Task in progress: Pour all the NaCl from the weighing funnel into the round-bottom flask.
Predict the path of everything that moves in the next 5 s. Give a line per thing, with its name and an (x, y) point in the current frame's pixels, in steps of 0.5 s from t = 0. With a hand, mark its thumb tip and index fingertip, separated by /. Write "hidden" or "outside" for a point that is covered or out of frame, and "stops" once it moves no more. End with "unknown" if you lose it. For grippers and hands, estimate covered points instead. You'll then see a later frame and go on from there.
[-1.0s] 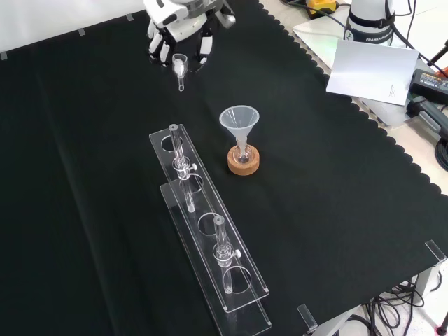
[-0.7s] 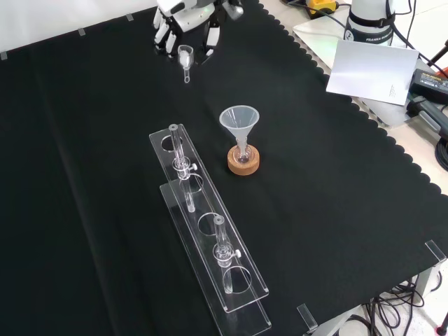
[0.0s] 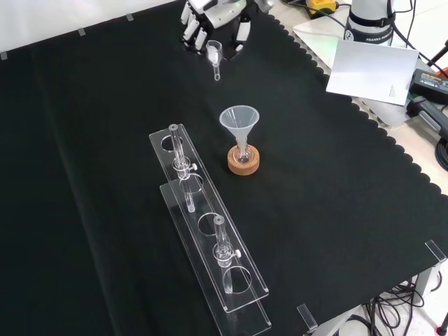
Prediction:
glass weighing funnel: (215, 57) (228, 64) (232, 76) (232, 80) (232, 83) (233, 87) (234, 89) (236, 90) (238, 91) (238, 93) (237, 97)
white five-fingered robot hand: (227, 56)/(204, 53) (240, 63)/(218, 61) (245, 74)/(223, 73) (244, 76)/(223, 76) (244, 79)/(223, 79) (244, 83)/(225, 84) (245, 83)/(225, 86) (247, 83)/(226, 87) (248, 84)/(228, 90) (248, 85)/(229, 92) (247, 88)/(228, 95)

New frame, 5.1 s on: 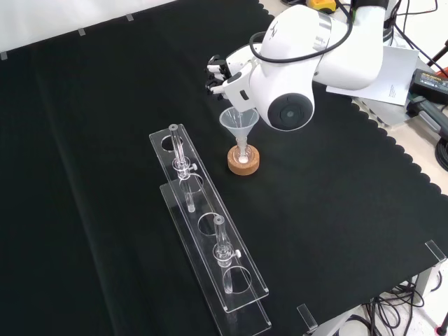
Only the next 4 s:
glass weighing funnel: (237, 97) (237, 100) (236, 102) (235, 104) (237, 103) (239, 100) (240, 94) (237, 87) (234, 82)
white five-fingered robot hand: (246, 88)/(228, 96) (246, 91)/(229, 99) (245, 93)/(228, 101) (244, 94)/(227, 102) (246, 94)/(230, 102) (248, 91)/(231, 98) (249, 86)/(230, 92) (247, 80)/(227, 83) (246, 76)/(225, 77)

